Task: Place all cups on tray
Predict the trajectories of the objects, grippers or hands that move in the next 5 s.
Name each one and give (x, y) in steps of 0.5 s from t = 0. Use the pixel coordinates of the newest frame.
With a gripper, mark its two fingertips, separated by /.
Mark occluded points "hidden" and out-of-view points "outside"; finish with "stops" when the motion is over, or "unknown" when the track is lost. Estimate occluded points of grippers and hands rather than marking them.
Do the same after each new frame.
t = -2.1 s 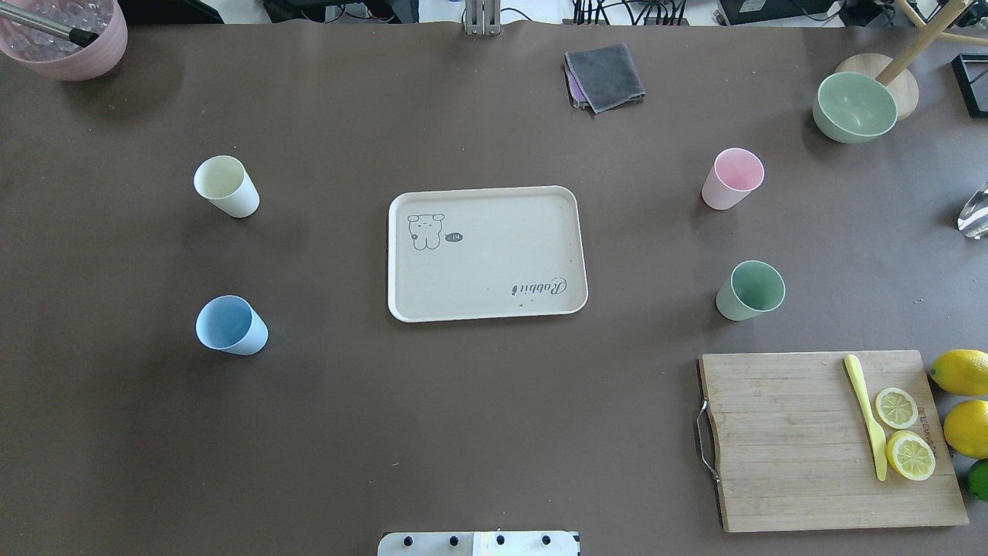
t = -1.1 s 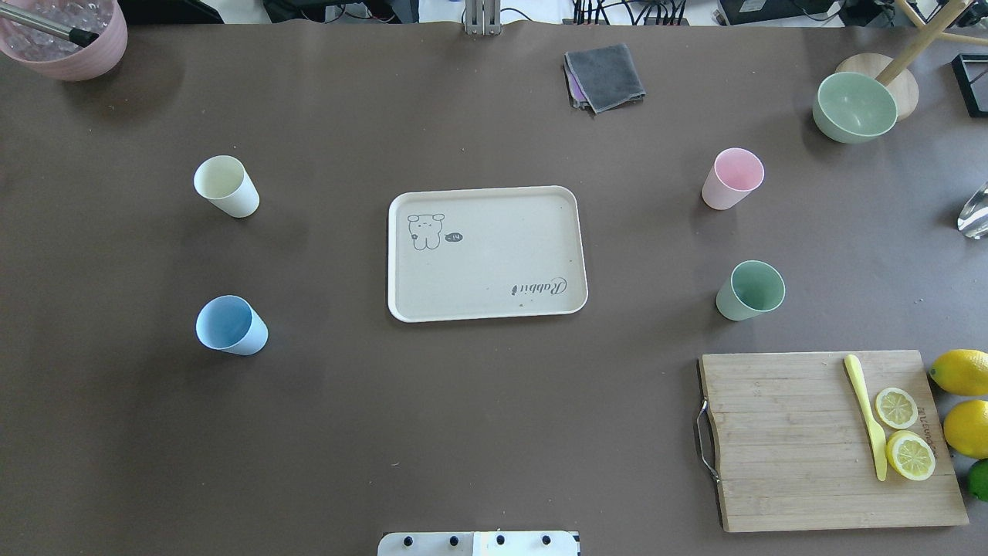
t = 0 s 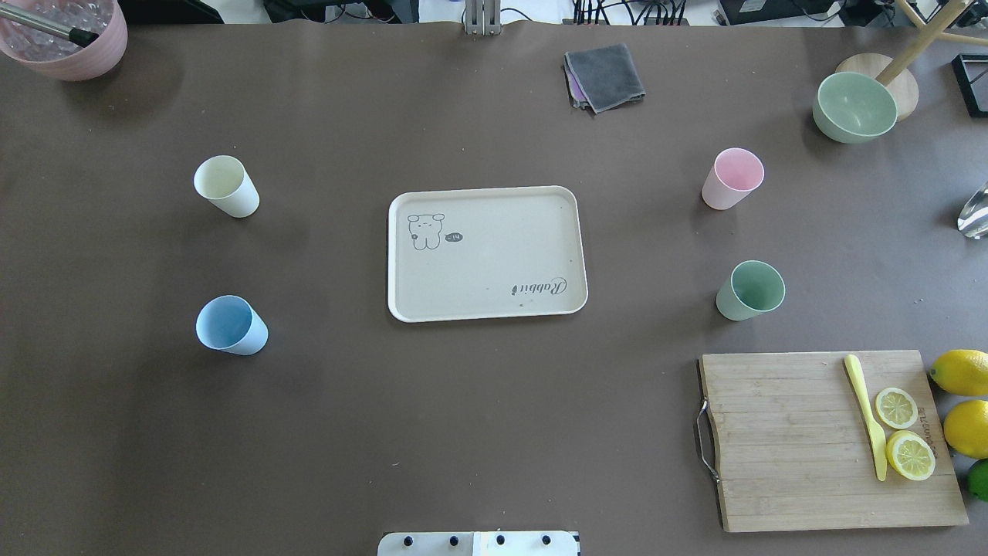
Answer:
robot's left gripper: outside outside outside outside (10, 217)/(63, 208) (43, 231)/(97, 223) (80, 254)/(134, 248) (113, 277)/(168, 272) stops
robot's right gripper: outside outside outside outside (950, 203)/outside (813, 224)/(868, 237) (762, 249)/(818, 258) (745, 257)/(800, 266) (750, 269)/(805, 278) (746, 289)/(800, 297) (760, 295)/(772, 296)

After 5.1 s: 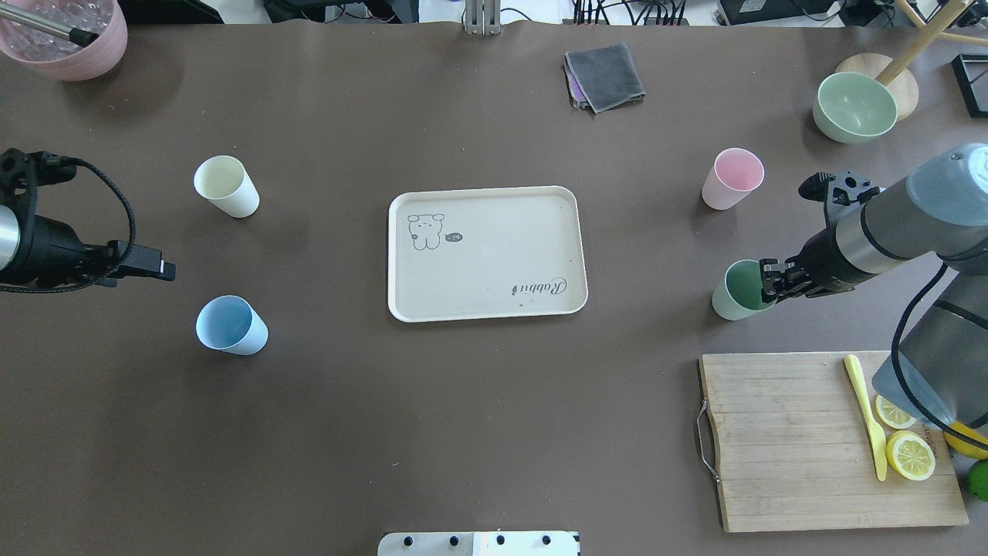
green cup: (746, 289) (726, 264) (677, 238) (630, 231) (598, 238) (575, 253) (563, 268) (559, 266) (556, 260) stops
blue cup: (232, 324) (232, 324) (232, 324) (232, 324) (234, 322) (237, 314) (256, 291) (278, 278) (300, 268) (321, 258) (384, 262)
robot's left gripper: (118, 278)/(172, 273) (116, 279)/(170, 274) (144, 305)/(198, 302) (170, 330)/(223, 329) (190, 329)/(229, 329) (220, 322)/(221, 322) (233, 295)/(235, 295) (259, 279)/(261, 278) (269, 275)/(271, 275) (299, 265)/(301, 265) (371, 271)/(372, 270)
robot's right gripper: (761, 294)/(770, 295) (750, 270)/(751, 271) (696, 243)/(698, 243) (652, 238)/(653, 238) (615, 242)/(617, 243) (595, 258)/(597, 259) (584, 274)/(585, 275) (573, 270)/(575, 270) (573, 266)/(575, 267) (565, 244)/(587, 250) (574, 192)/(631, 211)

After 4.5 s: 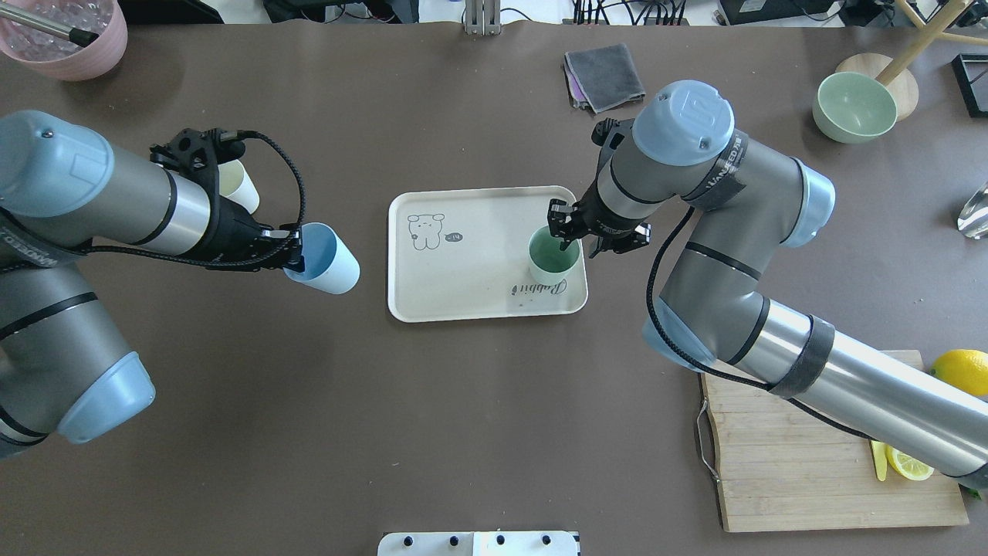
blue cup: (321, 258) (384, 262) (415, 268) (424, 275) (433, 281) stops
pink cup: hidden (733, 179) (733, 179) (733, 179) (733, 179) (733, 179) (733, 179) (733, 179) (733, 179) (724, 167) (701, 150)
robot's left gripper: (299, 265)/(301, 265) (370, 271)/(372, 270) (402, 270)/(404, 270) (413, 282)/(415, 282) (412, 284)/(415, 284) (391, 280)/(433, 274) (358, 245)/(418, 239) (302, 203)/(366, 198) (238, 163)/(302, 162) (170, 144)/(232, 148) (122, 156)/(182, 167)
robot's right gripper: (565, 245)/(587, 250) (573, 192)/(631, 212) (640, 168)/(701, 181) (721, 152)/(783, 161) (745, 145)/(807, 153) (755, 150)/(815, 157) (752, 154)/(808, 160) (740, 169)/(794, 174) (733, 183)/(772, 185) (740, 175)/(741, 175) (731, 149)/(733, 149)

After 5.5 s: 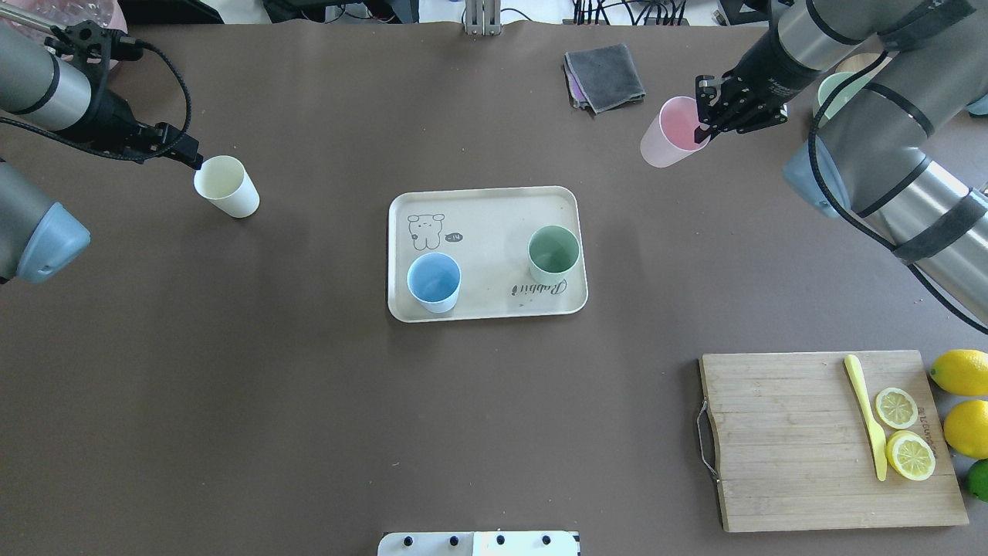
pink cup: (675, 131) (636, 141) (610, 146) (587, 159) (564, 174) (546, 187) (538, 193) stops
cream cup: (227, 185) (227, 185) (227, 185) (240, 170) (257, 150) (297, 144) (352, 158) (393, 186) (422, 207) (435, 220) (438, 223)
robot's left gripper: (145, 157)/(198, 163) (168, 151)/(219, 156) (174, 168)/(222, 174) (196, 186)/(225, 190) (221, 162)/(223, 162) (285, 146)/(287, 146) (330, 162)/(332, 161) (373, 192)/(375, 192) (404, 216)/(406, 216) (414, 225)/(416, 225) (410, 226)/(425, 224)
robot's right gripper: (697, 138)/(698, 138) (656, 145)/(658, 145) (633, 153)/(635, 154) (607, 167)/(609, 168) (582, 176)/(584, 177) (569, 193)/(571, 194) (550, 192)/(560, 195) (533, 154)/(583, 171) (568, 126)/(623, 147) (603, 124)/(658, 143) (627, 117)/(682, 135)

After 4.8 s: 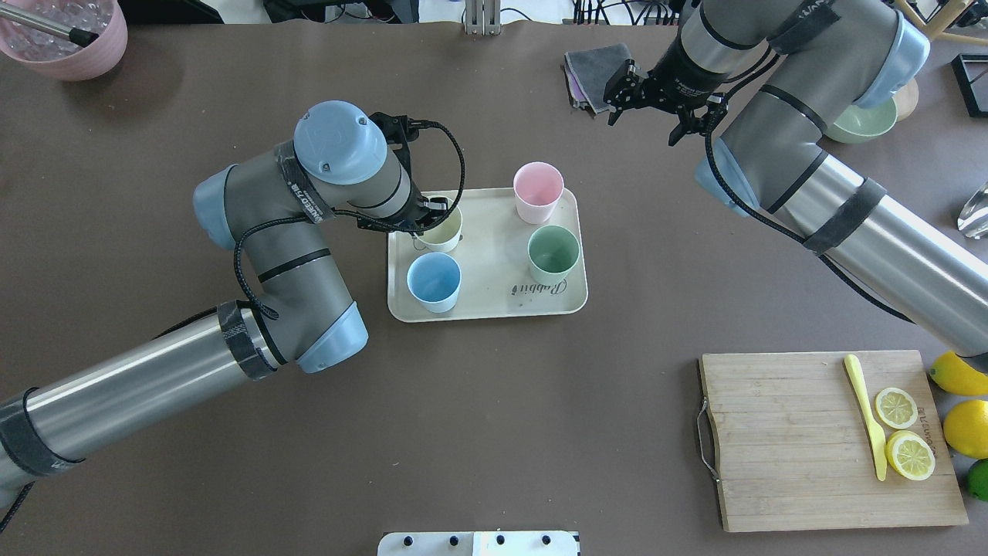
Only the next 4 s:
robot's left gripper: (416, 229)/(418, 229) (383, 199)/(429, 193) (252, 150)/(312, 153) (116, 137)/(177, 141) (17, 152)/(81, 156) outside outside outside outside
robot's right gripper: (614, 121)/(669, 139) (652, 114)/(708, 132) (741, 145)/(800, 153) (868, 183)/(929, 184) (974, 206)/outside outside stops

